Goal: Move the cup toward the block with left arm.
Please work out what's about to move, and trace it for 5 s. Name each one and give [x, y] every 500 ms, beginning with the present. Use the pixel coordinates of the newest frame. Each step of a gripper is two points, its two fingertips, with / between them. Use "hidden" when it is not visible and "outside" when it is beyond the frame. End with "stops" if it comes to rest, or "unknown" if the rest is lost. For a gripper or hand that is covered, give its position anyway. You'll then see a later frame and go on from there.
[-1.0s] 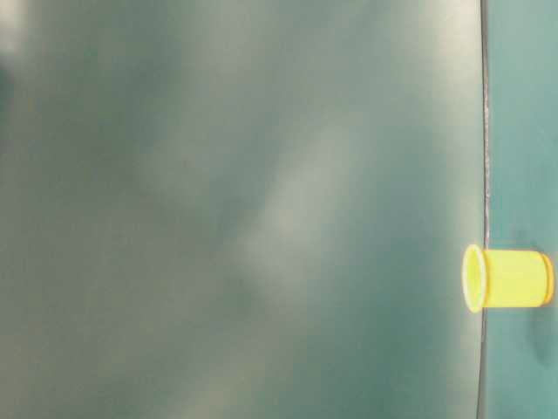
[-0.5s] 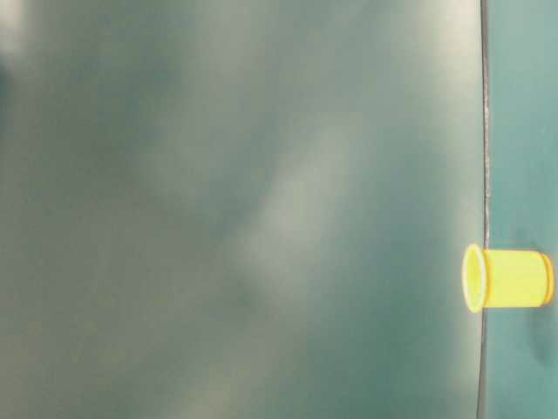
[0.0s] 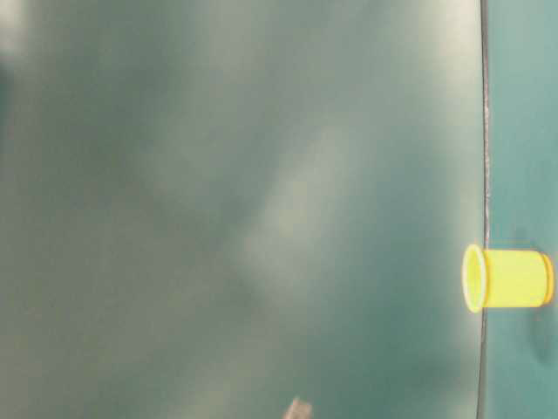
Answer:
yellow plastic cup: [508, 278] [508, 278] [508, 278] [508, 278] [508, 278] [500, 252] [478, 184] [457, 116] [455, 48] [465, 26] [495, 49]
robot's left gripper: [279, 407]/outside [357, 323]/[361, 313] [429, 334]/[447, 315] [489, 317]/[516, 294] [489, 293]/[516, 266] [485, 271]/[509, 243] [487, 232]/[512, 211] [442, 128]/[461, 101] [437, 39]/[459, 0] [444, 17]/outside [476, 39]/[508, 1]

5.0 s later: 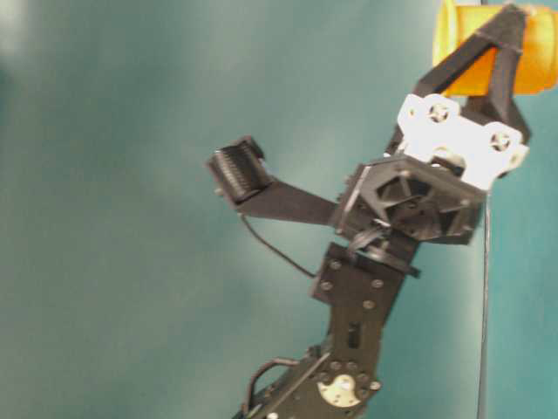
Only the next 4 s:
yellow plastic cup: [495, 49] [495, 46] [491, 36] [494, 27] [501, 31] [518, 44] stops
robot's left gripper: [477, 39]/[509, 1] [479, 37]/outside [471, 27]/outside [469, 21]/outside [479, 26]/outside [492, 35]/outside stops

